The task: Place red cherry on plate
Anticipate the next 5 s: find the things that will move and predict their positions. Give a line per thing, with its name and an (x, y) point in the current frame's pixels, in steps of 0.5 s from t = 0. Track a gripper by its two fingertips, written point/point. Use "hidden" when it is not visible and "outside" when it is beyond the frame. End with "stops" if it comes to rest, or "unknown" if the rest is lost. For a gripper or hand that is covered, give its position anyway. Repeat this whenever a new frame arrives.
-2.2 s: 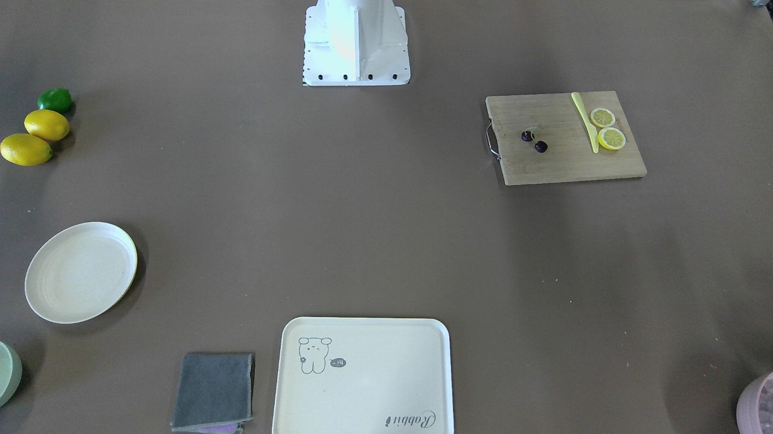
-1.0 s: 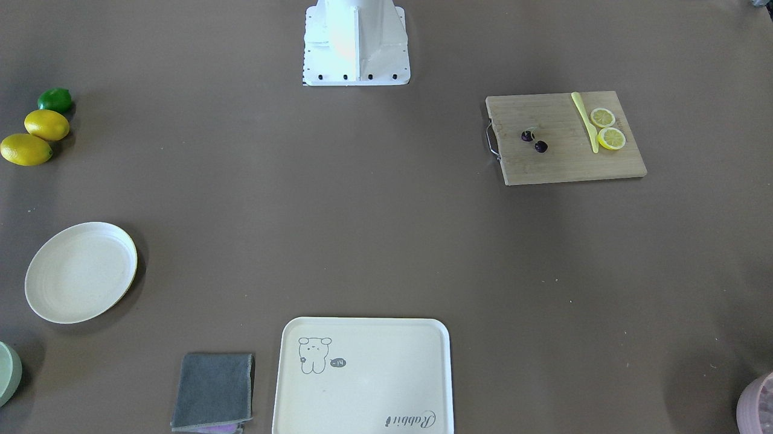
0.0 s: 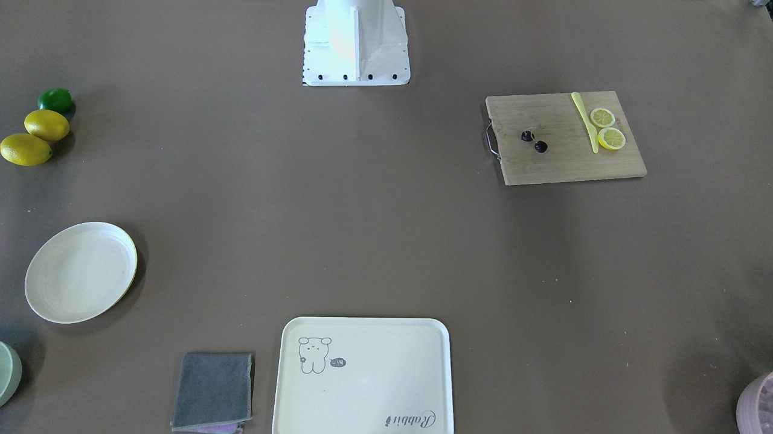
round cream plate: (81, 272) (81, 272) (82, 272) (95, 270) (154, 268) (260, 248) (348, 210) (372, 198) stops
robot's left gripper: outside outside outside outside outside outside outside outside outside (704, 115)/(666, 103) (595, 122)/(556, 118)
robot's right gripper: outside (9, 256)/outside (45, 264)/(22, 263) (53, 262)/(51, 262) (87, 261)/(86, 261) (215, 235)/(213, 235) (318, 190)/(317, 190) (334, 180)/(326, 179) (317, 194)/(281, 190) (149, 221)/(102, 217) outside

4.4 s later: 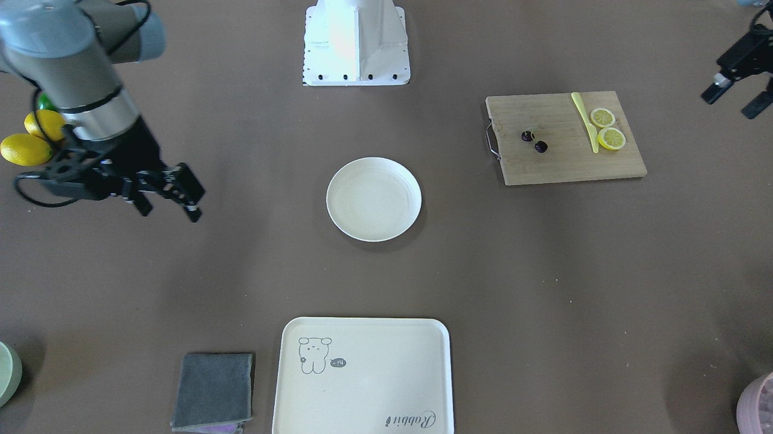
pair of dark red cherries: (534, 141) (534, 141) (534, 141) (534, 141) (534, 141) (533, 142) (529, 145) (481, 161) (432, 177) (400, 191) (393, 198)
robot's left gripper: (742, 116)/(704, 102) (605, 123)/(567, 117) (571, 123)/(535, 120) (549, 136)/(527, 134) (544, 139)/(525, 137) (539, 135)/(521, 133) (531, 132)/(530, 132) (516, 135)/(515, 135) (442, 162)/(441, 162) (398, 178)/(397, 178) (418, 173)/(386, 169)
robot's right gripper: (198, 217)/(152, 212) outside outside outside outside outside outside outside outside outside outside

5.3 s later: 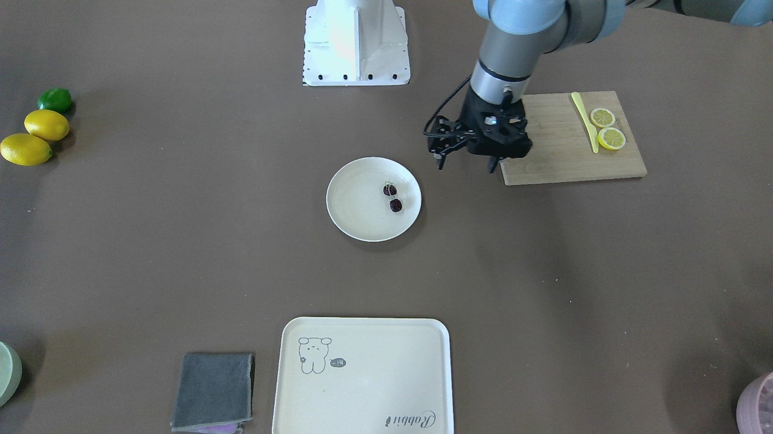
robot's left gripper: (488, 170)/(442, 167) (678, 165)/(622, 158) outside outside outside outside outside stops

